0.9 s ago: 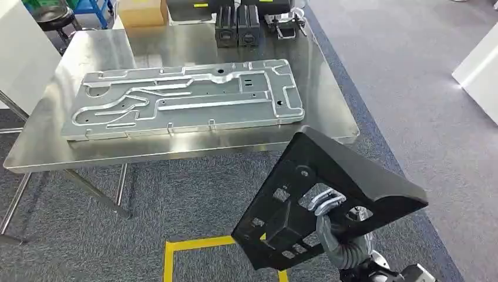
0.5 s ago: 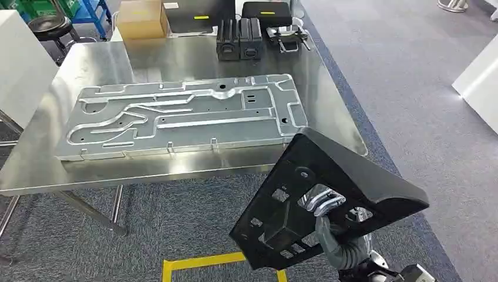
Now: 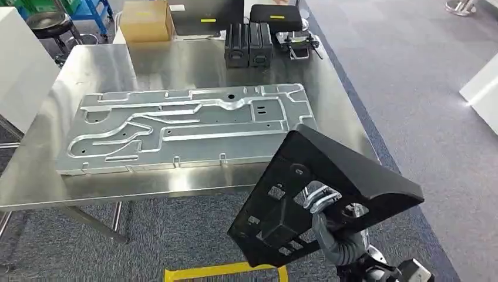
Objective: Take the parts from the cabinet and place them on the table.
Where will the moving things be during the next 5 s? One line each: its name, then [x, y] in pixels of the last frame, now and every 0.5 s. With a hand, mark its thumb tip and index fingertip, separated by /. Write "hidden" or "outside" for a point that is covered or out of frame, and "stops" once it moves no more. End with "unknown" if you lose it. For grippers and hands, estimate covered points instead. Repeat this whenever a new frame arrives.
black plastic tray part: [317, 196] [300, 169] [296, 53] [265, 110] [268, 127] [269, 122] [270, 116] [269, 104] [260, 84] [255, 65] [253, 53]
right five-fingered robot hand: [318, 215]/[305, 206] [301, 187]/[290, 178] [226, 33]/[184, 4] [212, 144]/[210, 112] [218, 148]/[223, 109] [271, 130]/[282, 88] [324, 111]/[342, 67] [386, 182]/[417, 146] outside outside outside

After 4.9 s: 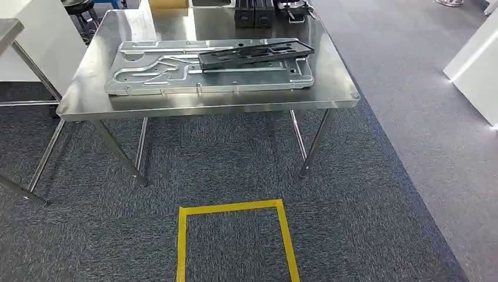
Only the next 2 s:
black plastic tray part: [255, 55] [244, 46] [252, 35] [248, 31] [245, 29]

